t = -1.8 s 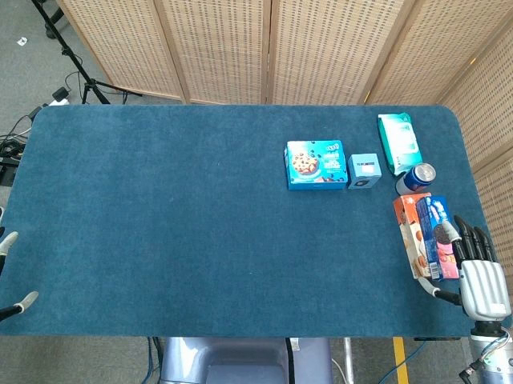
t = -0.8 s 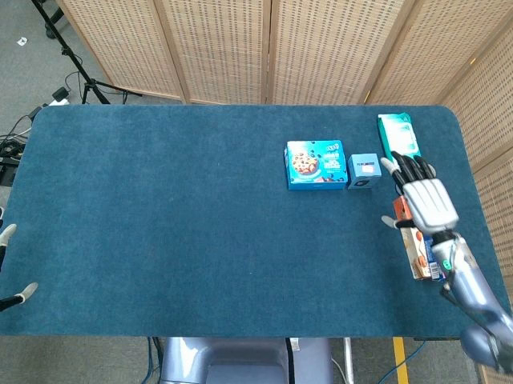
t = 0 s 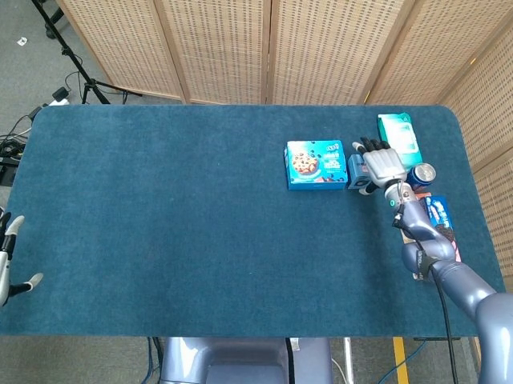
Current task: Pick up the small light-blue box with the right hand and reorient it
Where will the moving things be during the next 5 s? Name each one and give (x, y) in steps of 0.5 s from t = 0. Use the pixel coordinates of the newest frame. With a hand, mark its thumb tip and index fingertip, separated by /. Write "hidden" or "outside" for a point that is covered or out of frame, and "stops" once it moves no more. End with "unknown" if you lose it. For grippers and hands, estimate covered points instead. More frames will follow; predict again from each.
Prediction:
small light-blue box: (364, 170) (365, 169) (348, 179) (335, 198) (321, 225) (307, 235) (303, 236) (303, 236) (300, 235) (296, 234) (300, 237)
left robot hand: (42, 274)/(23, 217) (40, 273)/(21, 216) (43, 277)/(24, 219) (42, 280)/(23, 222) (36, 282)/(15, 223) (35, 282)/(14, 222) (37, 282)/(16, 222) (37, 281)/(17, 222) (37, 281)/(17, 222) (40, 283)/(21, 224) (45, 286)/(29, 227)
right robot hand: (360, 191)/(354, 144) (362, 182)/(358, 148) (348, 193)/(342, 159) (336, 213)/(329, 179) (319, 240)/(312, 204) (305, 249)/(295, 202) (302, 256)/(280, 206) (303, 255)/(277, 213) (299, 250)/(282, 216) (295, 246)/(289, 217) (300, 249)/(299, 221)

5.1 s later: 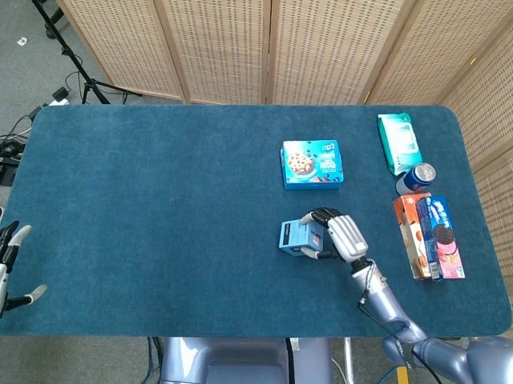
small light-blue box: (301, 238) (312, 246) (313, 246) (313, 246) (313, 246) (313, 246) (306, 244) (279, 243) (282, 232) (285, 233) (293, 239)
right robot hand: (301, 250)/(301, 222) (312, 260)/(307, 212) (317, 268)/(307, 213) (312, 262)/(306, 210) (306, 262)/(302, 211) (307, 261)/(306, 219) (300, 259)/(301, 221) (277, 258)/(277, 219) (280, 249)/(282, 211) (283, 249)/(285, 214) (296, 255)/(297, 208)

